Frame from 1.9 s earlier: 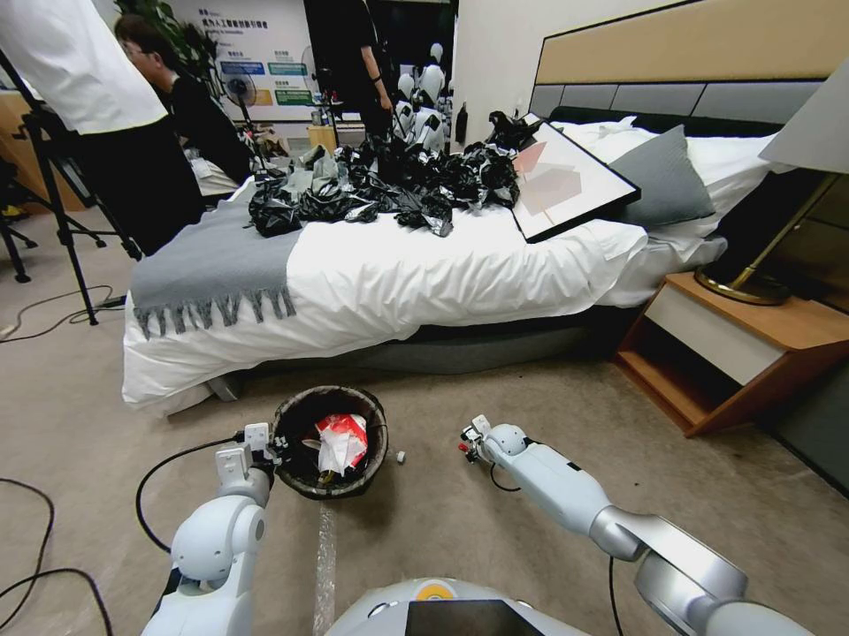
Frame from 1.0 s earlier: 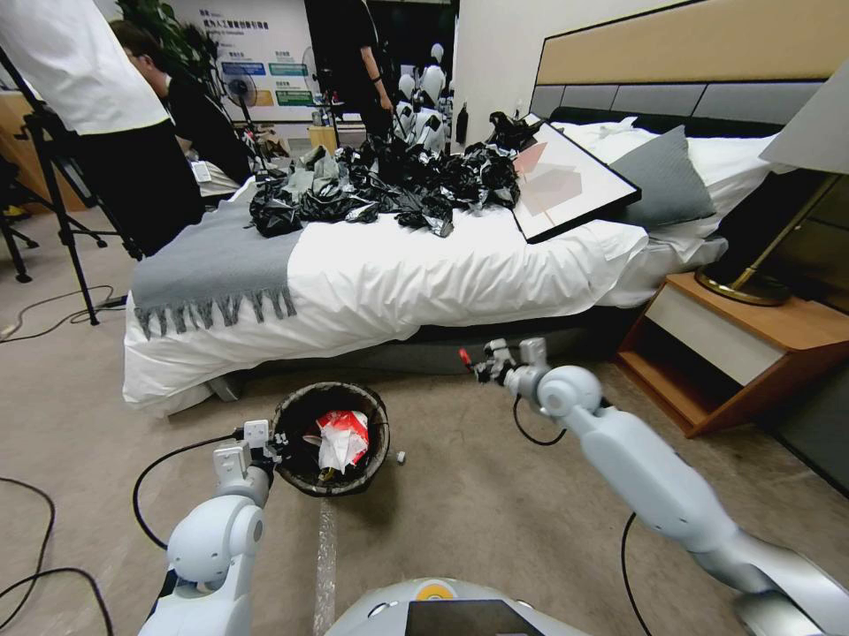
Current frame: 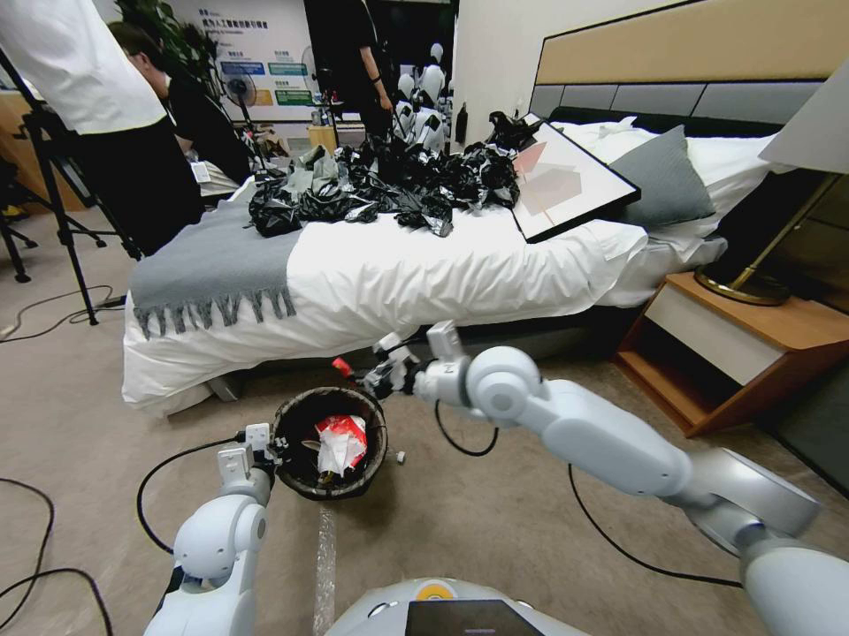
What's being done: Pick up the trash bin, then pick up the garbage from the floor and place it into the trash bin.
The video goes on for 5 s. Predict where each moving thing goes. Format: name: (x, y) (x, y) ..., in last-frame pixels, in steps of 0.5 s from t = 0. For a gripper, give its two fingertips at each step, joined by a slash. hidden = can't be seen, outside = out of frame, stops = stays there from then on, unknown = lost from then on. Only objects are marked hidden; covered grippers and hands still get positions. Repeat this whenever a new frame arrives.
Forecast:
small red wrapper: (342, 367) (331, 407) (300, 426) (307, 459) (315, 472) (316, 469) (317, 466) (318, 463) (320, 461) (320, 461) hidden
plastic bottle with green label: (379, 448) (379, 448) hidden (379, 448) (379, 448) (379, 448) (379, 448) (379, 448) (382, 447) (391, 446) (406, 445)
robot's right gripper: (345, 383)/(345, 383) (336, 422)/(336, 422) (303, 440)/(303, 440) (311, 421)/(293, 433) (332, 417)/(296, 442) (419, 321)/(383, 335) (559, 295)/(516, 302) (580, 337)/(536, 339) (572, 339)/(529, 342) (567, 343)/(524, 346) (561, 345)/(519, 349)

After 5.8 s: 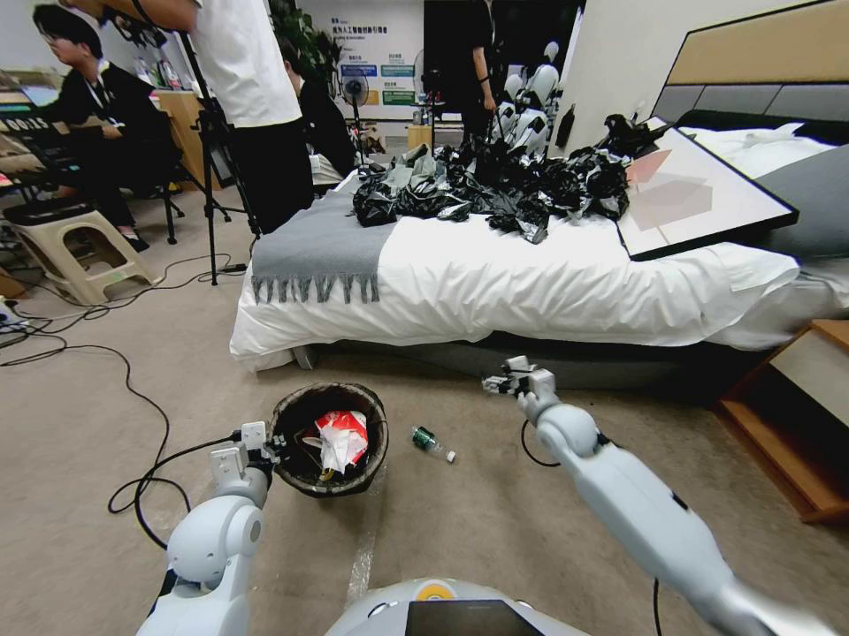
plastic bottle with green label: (430, 443) (432, 443) (432, 443) (432, 442) (433, 441) (435, 440) (438, 436) (434, 413) (436, 371) (394, 311) (332, 330)
robot's right gripper: (512, 364)/(479, 375) (469, 386)/(443, 396) (447, 399)/(422, 412) (448, 420)/(424, 434) (447, 427)/(424, 443) (445, 431)/(424, 449) (446, 431)/(432, 441) (436, 418)/(430, 422) (443, 363)/(436, 366) (398, 309)/(389, 313) (326, 337)/(315, 341)

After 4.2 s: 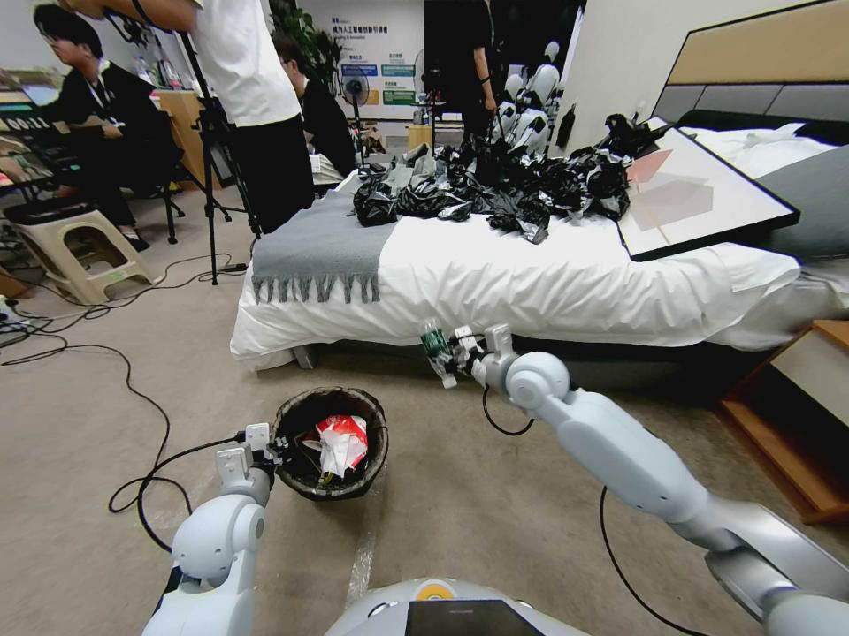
plastic bottle with green label: (439, 352) (367, 305) (315, 348) (297, 394) (309, 430) (317, 458) (310, 458) (307, 456) (308, 452) stops
robot's right gripper: (431, 343)/(423, 346) (363, 301)/(352, 305) (306, 362)/(295, 367) (294, 398)/(283, 403) (302, 400)/(278, 412) (323, 397)/(280, 418) (331, 384)/(287, 404) (483, 256)/(441, 265) (661, 311)/(603, 313) (643, 347)/(588, 345) (635, 357)/(582, 354)

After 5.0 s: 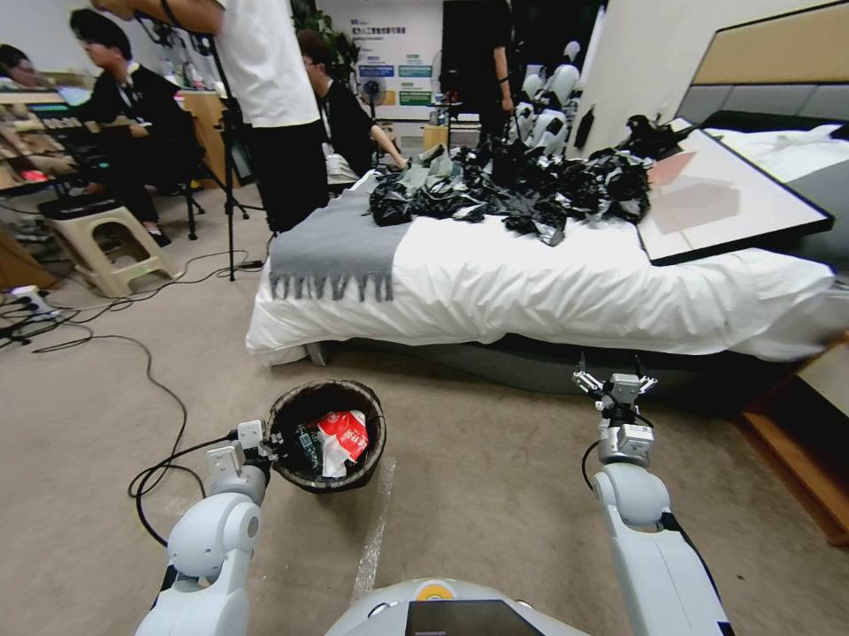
trash bin with black liner: (328, 437) (325, 436) (324, 436) (324, 438) (318, 439) (311, 440) (306, 443) (304, 450) (302, 456) stops
plastic bottle with green label: (308, 449) (305, 447) (304, 447) (304, 448) (300, 450) (295, 452) (292, 455) (291, 462) (290, 468) stops
robot's left gripper: (277, 427)/(278, 427) (275, 426)/(275, 426) (273, 424)/(274, 424) (276, 426)/(276, 426) (277, 425)/(277, 425) (267, 422)/(267, 422) (259, 441)/(259, 441) (258, 456)/(259, 456) (250, 464)/(265, 455) (222, 453)/(261, 433) (213, 378)/(270, 369)
robot's right gripper: (635, 357)/(582, 354) (634, 363)/(581, 359) (643, 365)/(589, 360) (636, 365)/(582, 361) (621, 368)/(569, 364) (618, 371)/(567, 368) (603, 375)/(554, 373) (596, 379)/(548, 377) (590, 381)/(543, 379) (588, 380)/(541, 378) (603, 373)/(554, 368)

